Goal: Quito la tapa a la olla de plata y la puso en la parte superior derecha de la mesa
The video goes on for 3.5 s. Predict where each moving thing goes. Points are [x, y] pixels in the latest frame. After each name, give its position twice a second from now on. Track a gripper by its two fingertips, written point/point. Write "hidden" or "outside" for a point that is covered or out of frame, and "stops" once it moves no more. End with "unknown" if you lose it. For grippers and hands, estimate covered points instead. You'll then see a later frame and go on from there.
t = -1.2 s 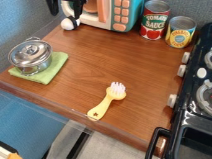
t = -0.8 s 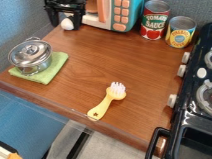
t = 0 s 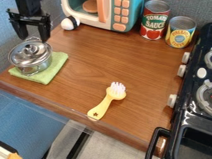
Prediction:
silver pot lid: [30, 53] [30, 53] [30, 54] [32, 47] [58, 39] [76, 37] [80, 39] [82, 41]
black robot gripper: [24, 39]/[44, 42] [25, 51]/[42, 52] [27, 51]/[36, 52] [29, 43]/[36, 44] [55, 34]/[62, 35] [72, 33]/[79, 34] [74, 32]/[85, 34] [73, 31]/[88, 33]

